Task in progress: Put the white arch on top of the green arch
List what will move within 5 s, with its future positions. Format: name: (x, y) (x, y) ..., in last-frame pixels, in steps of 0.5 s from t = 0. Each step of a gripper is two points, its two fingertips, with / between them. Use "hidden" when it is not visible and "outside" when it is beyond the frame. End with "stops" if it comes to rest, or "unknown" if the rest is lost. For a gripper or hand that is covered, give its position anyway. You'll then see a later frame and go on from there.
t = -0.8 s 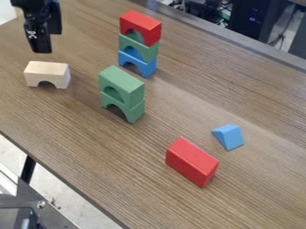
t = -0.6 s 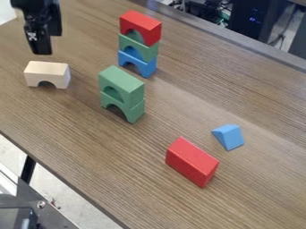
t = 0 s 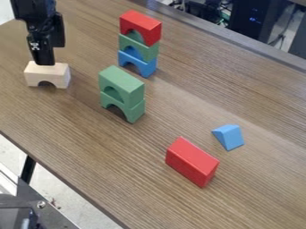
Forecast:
white wooden arch block: (47, 75) (47, 75) (47, 75) (47, 75) (47, 75) (53, 48) (59, 21) (101, 29) (128, 39) (127, 46) (125, 51)
black robot gripper: (45, 63)/(57, 45) (43, 69)/(56, 51) (40, 71)/(52, 52) (39, 75)/(51, 56) (41, 85)/(52, 66) (45, 59)/(54, 42) (50, 33)/(56, 17) (89, 40)/(103, 24) (113, 49)/(133, 33) (112, 57)/(133, 40) (109, 62)/(131, 44)

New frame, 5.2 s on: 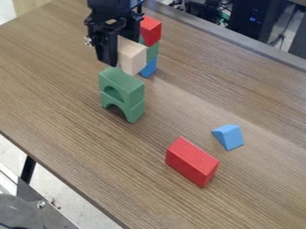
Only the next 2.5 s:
white wooden arch block: (124, 53) (124, 58) (124, 62) (124, 64) (124, 65) (123, 67)
black robot gripper: (109, 64)/(131, 46) (109, 69)/(131, 51) (109, 73)/(131, 55) (110, 75)/(132, 57) (110, 76)/(132, 57) (106, 80)/(134, 58)

